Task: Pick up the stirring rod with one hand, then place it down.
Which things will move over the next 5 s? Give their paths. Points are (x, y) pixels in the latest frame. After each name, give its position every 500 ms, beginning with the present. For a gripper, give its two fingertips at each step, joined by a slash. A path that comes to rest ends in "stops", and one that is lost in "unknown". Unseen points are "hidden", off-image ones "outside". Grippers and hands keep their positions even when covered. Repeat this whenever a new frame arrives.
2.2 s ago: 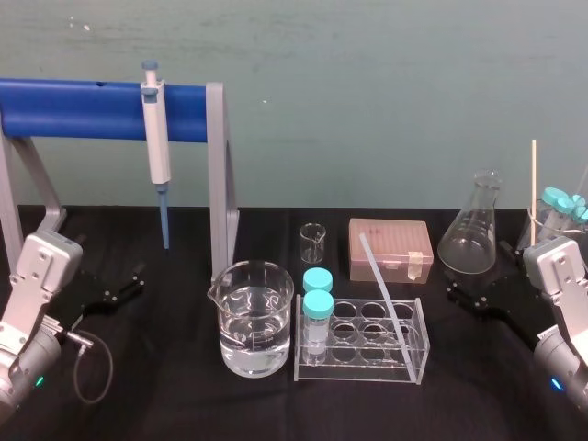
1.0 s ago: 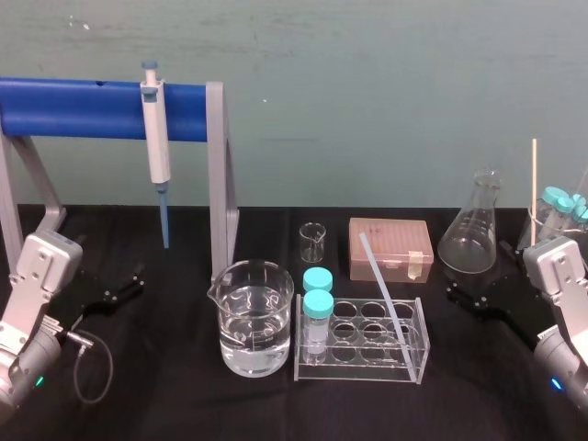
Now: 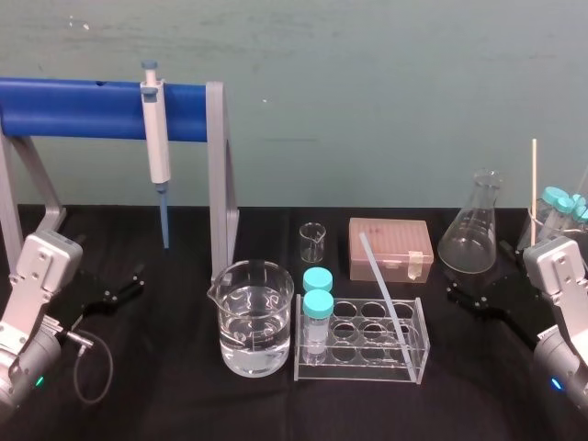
robot's right gripper: (445, 270)/(495, 245) (445, 268)/(496, 242) (451, 233)/(502, 211) (437, 238)/(478, 218) (385, 289)/(417, 259) (351, 293)/(384, 262) (346, 279)/(382, 251) (345, 281)/(381, 253) (351, 276)/(375, 257) (361, 270)/(369, 263) (367, 254)/(370, 252)

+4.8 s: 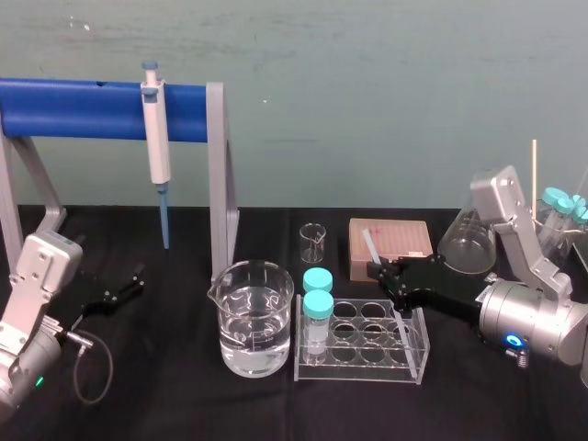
translucent white stirring rod: (391, 304) (397, 289) (411, 252) (431, 199) (446, 158) (442, 163) (440, 166) (438, 168) stops
robot's right gripper: (366, 265)/(369, 263) (372, 244)/(376, 242) (392, 238)/(396, 234) (422, 154)/(427, 151) (439, 115)/(444, 112) (432, 120)/(436, 118) (431, 126)/(435, 123) (429, 126)/(434, 124) stops

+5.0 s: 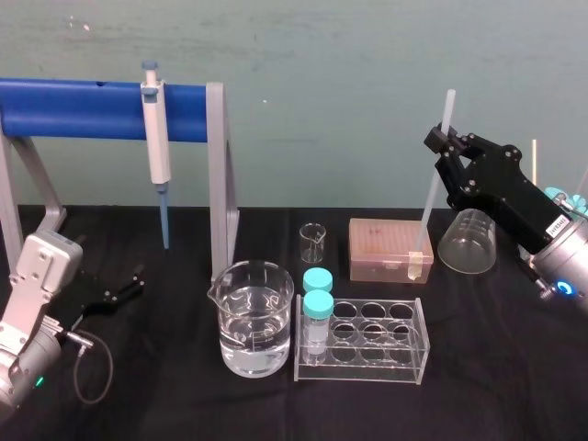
translucent white stirring rod: (435, 171) (435, 173) (432, 175) (428, 199) (425, 232) (418, 257) (411, 272) (401, 284) (402, 298) (404, 302) (402, 305)
robot's right gripper: (428, 130)/(432, 127) (427, 133)/(431, 130) (423, 134)/(427, 132) (417, 155)/(421, 152) (416, 206)/(419, 203) (404, 223)/(408, 219) (398, 238)/(402, 235) (388, 251)/(391, 248) (389, 265)/(392, 261) (388, 272)/(391, 268) (384, 273)/(391, 266)

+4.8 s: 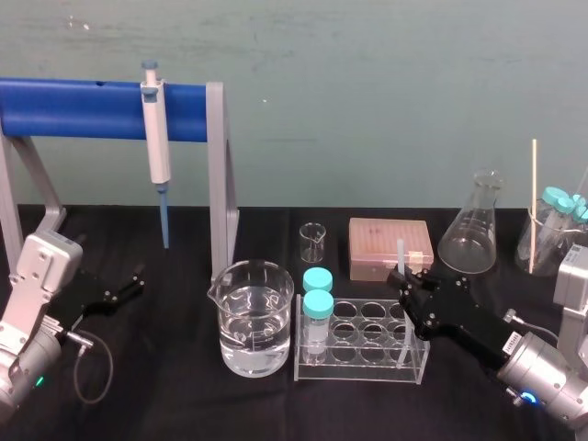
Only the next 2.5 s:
translucent white stirring rod: (404, 304) (398, 306) (391, 307) stops
robot's right gripper: (387, 272)/(391, 269) (377, 277)/(394, 259) (381, 264)/(416, 234) (438, 260)/(486, 249) stops

